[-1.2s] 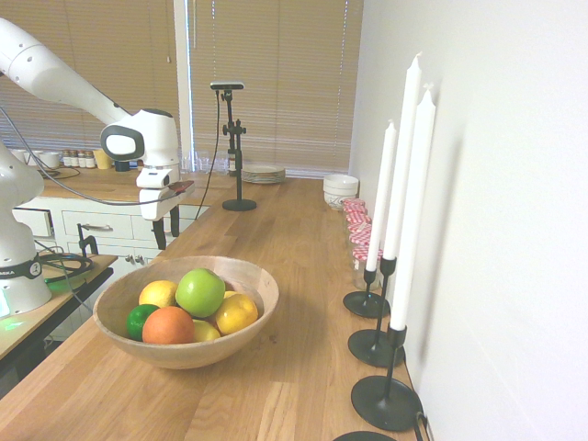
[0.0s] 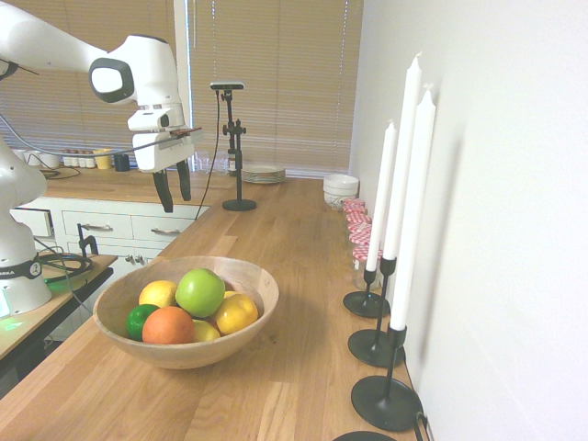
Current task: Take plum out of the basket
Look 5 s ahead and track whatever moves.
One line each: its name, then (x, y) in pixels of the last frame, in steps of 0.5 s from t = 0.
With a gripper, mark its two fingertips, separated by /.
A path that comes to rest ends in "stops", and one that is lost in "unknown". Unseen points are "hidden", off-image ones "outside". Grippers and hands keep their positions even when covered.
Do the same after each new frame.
dark plum: hidden hidden hidden hidden (192, 302) (193, 302) (194, 301) (189, 301) (186, 286) (209, 226) (235, 188)
green apple: (200, 292) (200, 292) (200, 292) (204, 300) (211, 314) (213, 316) stops
robot gripper: (169, 211)/(187, 200) (154, 227)/(178, 212) (166, 262)/(191, 242) (179, 292)/(202, 267) (179, 311)/(204, 283) (178, 317)/(204, 289) (178, 318)/(204, 292) (175, 317)/(199, 295) (176, 302)/(196, 285) (204, 238)/(216, 226) (234, 194)/(238, 186)

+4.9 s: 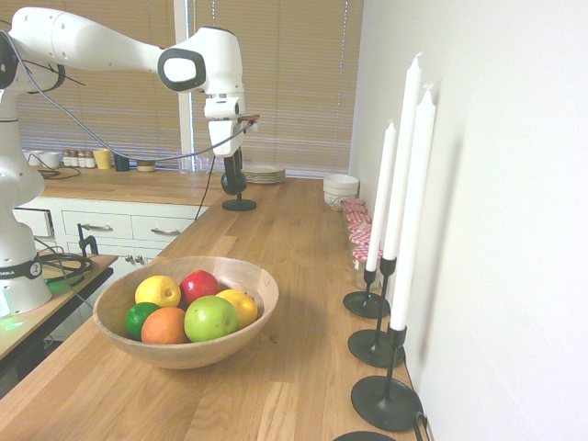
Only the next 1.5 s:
dark plum: (233, 183) (242, 209) (244, 234) (243, 240)
robot gripper: (231, 189)/(236, 181) (241, 215)/(244, 207) (243, 240)/(246, 230) (243, 246)/(245, 236)

